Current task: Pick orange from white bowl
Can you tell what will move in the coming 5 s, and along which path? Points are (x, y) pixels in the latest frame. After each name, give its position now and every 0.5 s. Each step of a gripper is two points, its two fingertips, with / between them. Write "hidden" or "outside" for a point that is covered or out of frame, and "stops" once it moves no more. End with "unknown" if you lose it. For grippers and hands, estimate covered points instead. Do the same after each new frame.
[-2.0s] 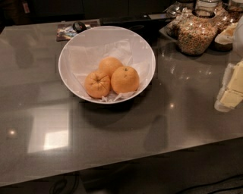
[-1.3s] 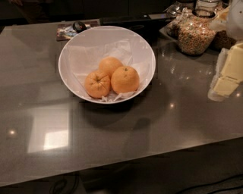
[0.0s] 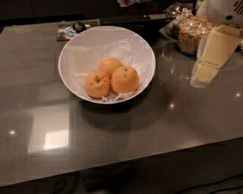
robot gripper: (197, 86)/(197, 15) (188, 81)/(191, 14) (170, 79)/(178, 19) (159, 81)/(167, 26) (158, 80)/(166, 25) (147, 81)/(155, 32) (139, 83)/(147, 36) (136, 84)/(144, 38) (134, 88)/(142, 42) (131, 87)/(140, 43) (127, 86)/(138, 44)

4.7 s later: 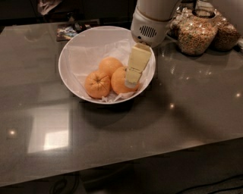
robot gripper: (130, 86)/(140, 43) (126, 86)/(137, 45) (123, 86)/(134, 46) (120, 86)/(131, 49) (118, 86)/(130, 52) (116, 85)/(129, 55) (115, 84)/(129, 57) (115, 85)/(130, 59) (115, 87)/(130, 63) (116, 90)/(130, 66) (117, 91)/(130, 69)

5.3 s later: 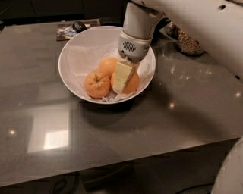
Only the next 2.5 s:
large orange: (125, 81) (125, 78) (124, 75) (126, 73) (133, 70) (137, 69)
robot gripper: (117, 92)/(130, 71) (117, 90)/(130, 68) (118, 88)/(130, 65) (120, 86)/(132, 62) (129, 84)/(138, 60) (134, 84)/(142, 58)

